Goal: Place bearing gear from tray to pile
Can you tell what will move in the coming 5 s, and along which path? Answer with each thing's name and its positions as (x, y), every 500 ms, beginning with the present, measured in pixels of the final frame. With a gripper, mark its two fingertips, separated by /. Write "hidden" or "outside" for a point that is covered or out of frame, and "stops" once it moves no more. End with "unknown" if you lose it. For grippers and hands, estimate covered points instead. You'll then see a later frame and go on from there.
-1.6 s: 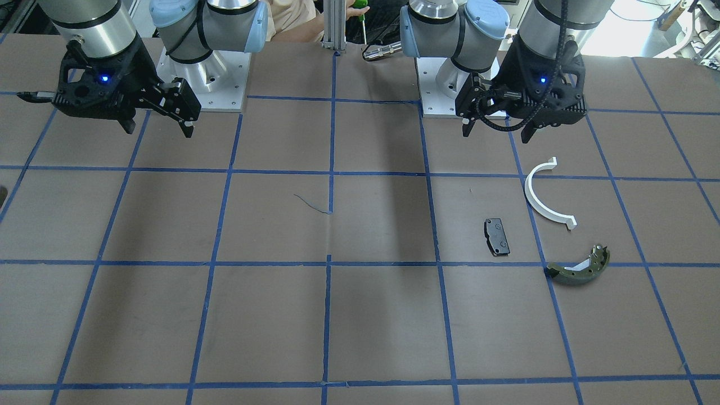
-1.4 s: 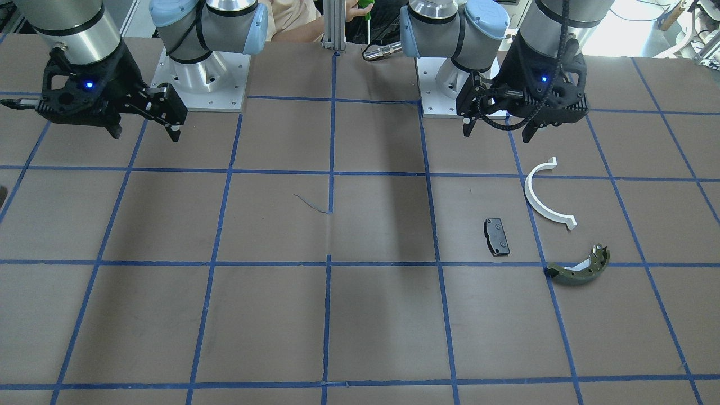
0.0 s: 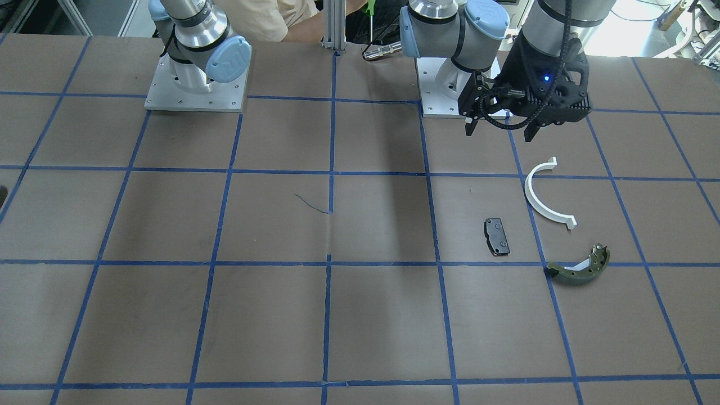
robot's right gripper: outside outside outside outside outside outside outside outside outside (69, 267)/(61, 269) (191, 259)/(184, 261)

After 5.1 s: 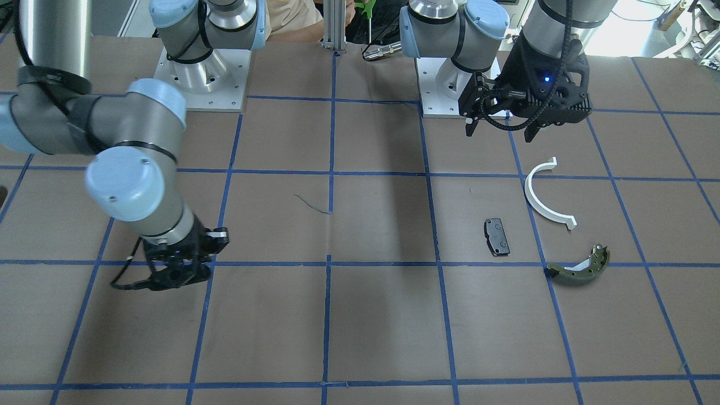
robot's left gripper: (523, 139)/(469, 134) (522, 139)/(469, 134) (522, 139)/(468, 133) (522, 139)/(469, 133) (518, 141)/(466, 136) (491, 173)/(443, 169) (430, 214)/(389, 212) (395, 233)/(357, 232) (377, 245)/(338, 245) (373, 244)/(335, 244) (366, 245)/(338, 244)
robot's right gripper: (206, 257)/(200, 259) (293, 241)/(287, 242) (334, 237)/(328, 238) (345, 234)/(326, 236) (331, 238)/(292, 243) (237, 249)/(189, 254) (111, 239)/(60, 248) (12, 212)/outside outside outside outside

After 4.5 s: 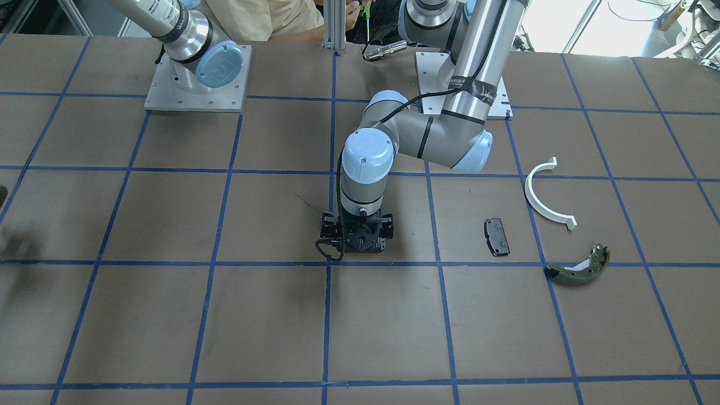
robot's left gripper: (373, 244)/(335, 244) (365, 245)/(338, 245) (354, 245)/(342, 245) (354, 244)/(344, 243) (390, 243)/(380, 243) (469, 231)/(459, 231) (526, 215)/(516, 215) (518, 222)/(509, 221) (520, 224)/(510, 223) (522, 224)/(513, 224) (532, 225)/(508, 223)
robot's right gripper: outside outside outside outside outside outside outside (48, 240)/(35, 245) (154, 243)/(141, 245) (251, 234)/(239, 235) (331, 241)/(321, 241)

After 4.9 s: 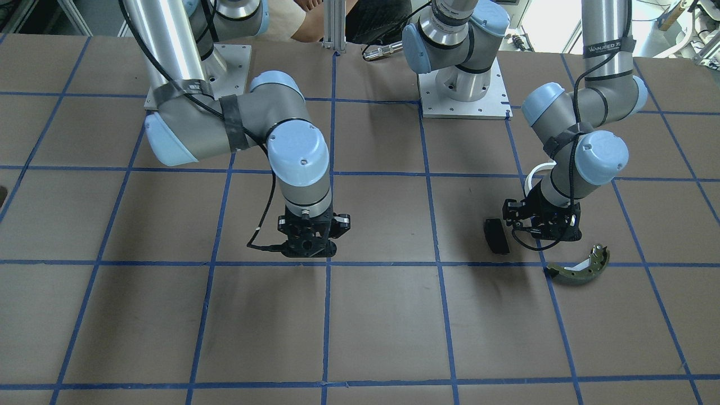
robot's left gripper: (530, 225)/(508, 223) (549, 223)/(510, 220) (554, 196)/(508, 192) (516, 154)/(463, 148) (490, 137)/(436, 132) (480, 136)/(428, 133) (434, 178)/(385, 176) (385, 219)/(342, 217) (374, 238)/(334, 236) (371, 247)/(334, 246) (358, 250)/(347, 249)
robot's right gripper: (324, 240)/(313, 240) (353, 240)/(341, 240) (364, 237)/(331, 238) (325, 244)/(282, 245) (251, 205)/(202, 206) (205, 160)/(152, 161) (196, 144)/(142, 145) (198, 138)/(143, 139) stops

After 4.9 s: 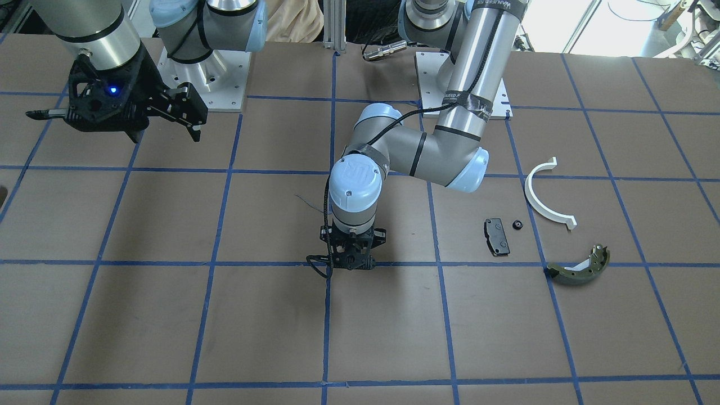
robot's left gripper: (359, 250)/(346, 249) (364, 252)/(354, 251) (442, 242)/(431, 241) (520, 225)/(510, 223) (536, 206)/(526, 204) (530, 209)/(521, 208) (521, 206)/(512, 204) (528, 207)/(508, 205) (549, 209)/(511, 205) (545, 190)/(499, 186) (514, 155)/(461, 152)

